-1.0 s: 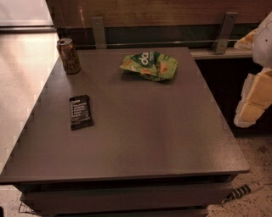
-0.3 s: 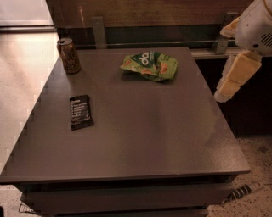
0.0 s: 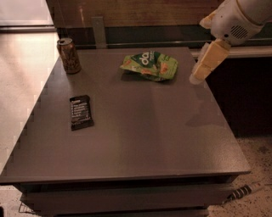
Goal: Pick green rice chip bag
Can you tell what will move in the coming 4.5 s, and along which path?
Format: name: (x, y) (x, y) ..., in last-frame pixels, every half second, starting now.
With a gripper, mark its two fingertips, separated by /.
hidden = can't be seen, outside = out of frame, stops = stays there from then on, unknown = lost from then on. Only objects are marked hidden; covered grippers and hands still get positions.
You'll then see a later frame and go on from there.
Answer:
green rice chip bag: (150, 66) (150, 66) (150, 66) (150, 66) (150, 66) (148, 66) (146, 65) stops
robot gripper: (194, 81)/(201, 23) (167, 69)/(178, 20) (156, 67)/(167, 22) (154, 69)/(166, 27) (152, 71)/(166, 33) (145, 75)/(155, 47) (142, 76)/(149, 57) (141, 75)/(145, 65) (141, 74)/(144, 68) (141, 74)/(144, 67)

